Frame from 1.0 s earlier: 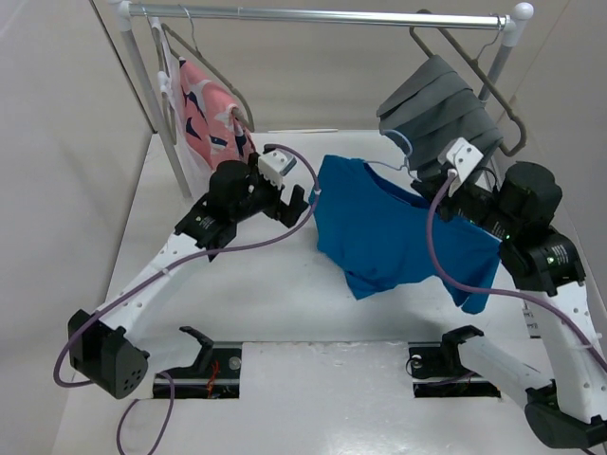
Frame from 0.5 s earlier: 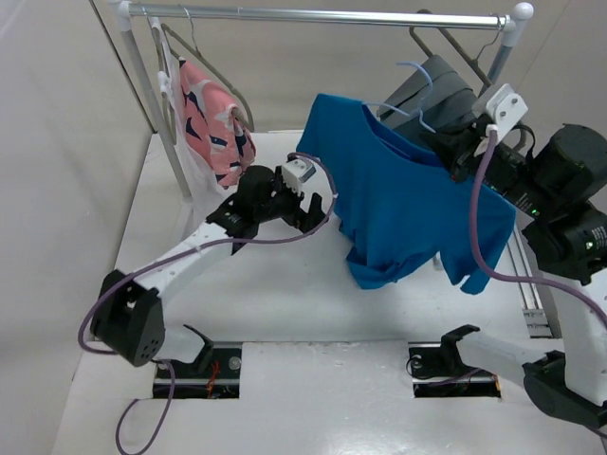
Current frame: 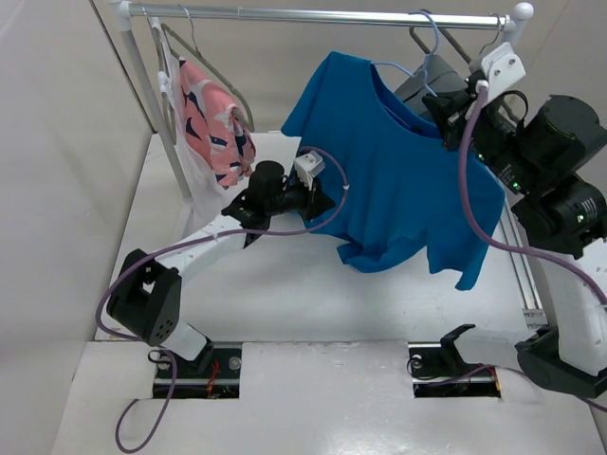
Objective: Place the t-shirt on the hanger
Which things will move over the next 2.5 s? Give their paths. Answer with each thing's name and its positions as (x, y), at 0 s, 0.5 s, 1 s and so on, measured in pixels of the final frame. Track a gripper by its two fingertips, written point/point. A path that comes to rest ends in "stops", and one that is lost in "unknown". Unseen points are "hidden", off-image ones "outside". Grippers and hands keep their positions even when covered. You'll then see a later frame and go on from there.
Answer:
blue t-shirt: (395, 163) (410, 160) (405, 155) (395, 152) stops
light blue wire hanger: (425, 95) (444, 75) (433, 72) (425, 83) (425, 83) (421, 80)
robot's left gripper: (334, 202)/(335, 203) (321, 218)/(323, 219) (316, 215)/(318, 218) (305, 221)/(312, 231) (287, 242)/(296, 251) (275, 257)/(284, 266)
robot's right gripper: (427, 92)/(427, 92) (460, 65)/(460, 65) (429, 74)/(430, 73) (413, 133)/(458, 115) (397, 294)/(426, 279) (406, 296)/(436, 286)

